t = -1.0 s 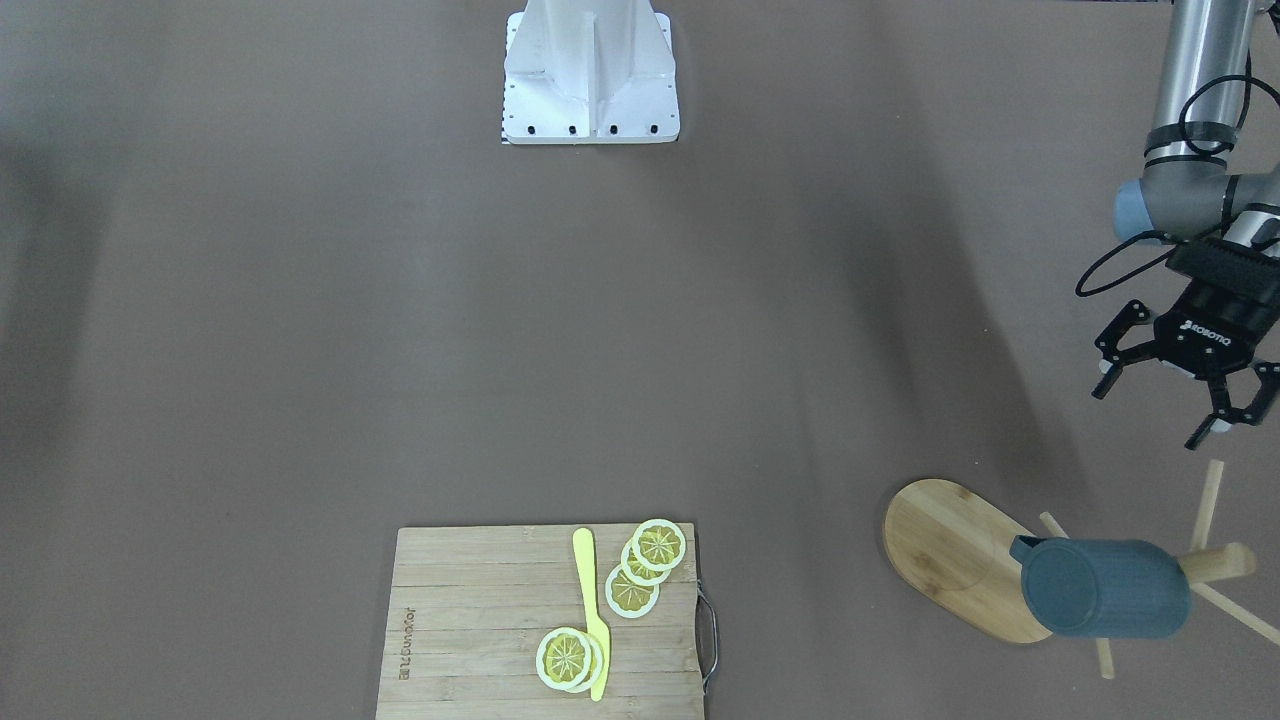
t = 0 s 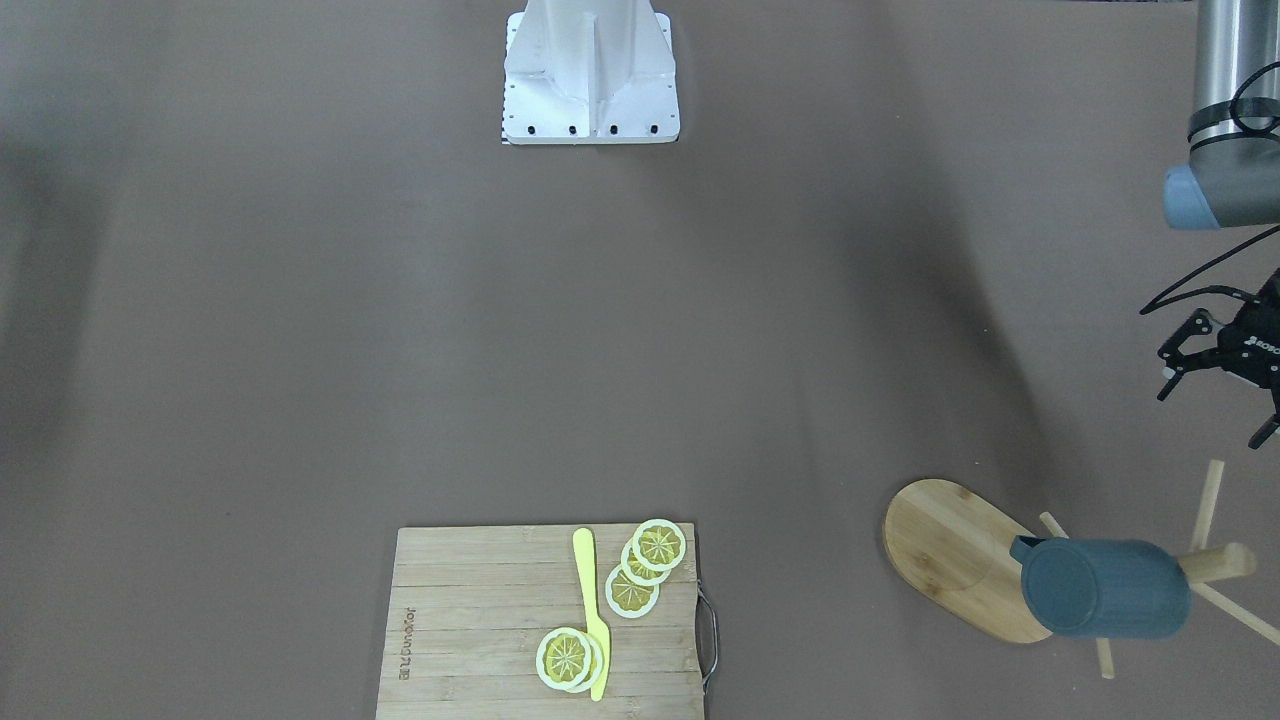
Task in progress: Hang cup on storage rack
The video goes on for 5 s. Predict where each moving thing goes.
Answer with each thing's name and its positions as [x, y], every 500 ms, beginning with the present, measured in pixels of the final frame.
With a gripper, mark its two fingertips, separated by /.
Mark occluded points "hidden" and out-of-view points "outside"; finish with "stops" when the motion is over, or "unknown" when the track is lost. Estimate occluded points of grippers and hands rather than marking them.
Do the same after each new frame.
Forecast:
robot's left gripper: [1251, 444]/[1167, 401] outside/[1215, 391] outside/[1274, 366] outside outside outside outside outside outside stops

